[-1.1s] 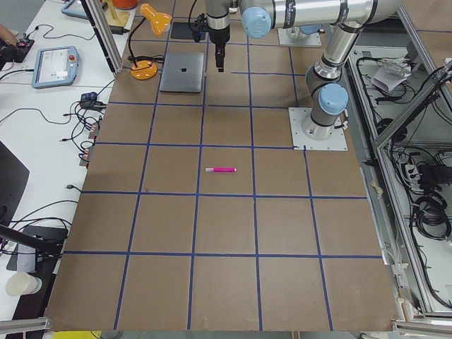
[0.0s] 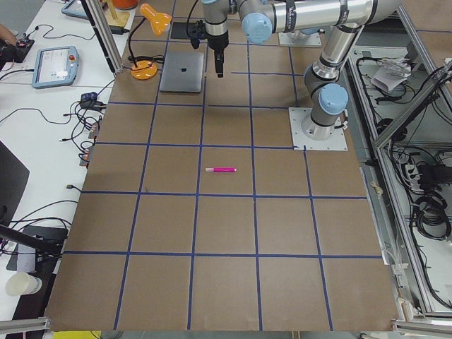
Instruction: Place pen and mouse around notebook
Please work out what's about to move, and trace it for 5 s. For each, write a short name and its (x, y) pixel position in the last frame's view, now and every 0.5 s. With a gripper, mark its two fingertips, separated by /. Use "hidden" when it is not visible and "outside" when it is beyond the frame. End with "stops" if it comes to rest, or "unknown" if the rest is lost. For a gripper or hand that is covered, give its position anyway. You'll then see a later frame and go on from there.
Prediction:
pink pen: (220, 169) (220, 169) (220, 169) (220, 169) (220, 169) (220, 169) (220, 169) (217, 162) (209, 144) (201, 126) (202, 94)
white computer mouse: hidden hidden (228, 8) (228, 8) (228, 8) (228, 8) (228, 8) (228, 8) hidden hidden (196, 6)
robot's left gripper: (221, 77)/(221, 62) (218, 101)/(215, 85) (214, 132)/(212, 115) (218, 164)/(216, 146) (217, 173)/(215, 156) (217, 174)/(216, 161) (216, 174)/(215, 163) (215, 171)/(215, 167) (206, 166)/(206, 163) (198, 130)/(196, 128) (197, 96)/(195, 94)
robot's right gripper: outside outside outside outside (224, 3)/outside (227, 8)/outside (229, 10)/(228, 3) (229, 13)/(229, 6) (229, 13)/(229, 7) (222, 4)/outside (202, 2)/outside

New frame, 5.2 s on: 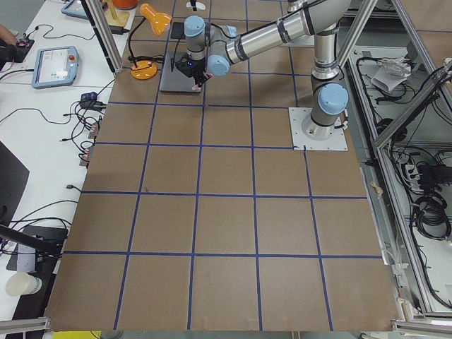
pink pen: (202, 83) (209, 74) (213, 71) (216, 71) (217, 71) stops
white computer mouse: (196, 6) (193, 22) (192, 28) (192, 29) (191, 30) (191, 30) (191, 30) hidden hidden hidden hidden
robot's left gripper: (200, 88)/(198, 86) (210, 77)/(207, 76) (213, 74)/(210, 74) (217, 74)/(214, 74) (219, 75)/(216, 74) (221, 75)/(218, 75) (224, 74)/(211, 71) (210, 82)/(199, 72) (195, 85)/(191, 71) (197, 83)/(195, 69) (208, 73)/(207, 59)
robot's right gripper: (197, 10)/(197, 5) (194, 29)/(195, 24) (193, 33)/(194, 28) (192, 34)/(193, 29) (192, 34)/(193, 27) (186, 23)/(187, 15) (191, 6)/outside outside outside outside outside

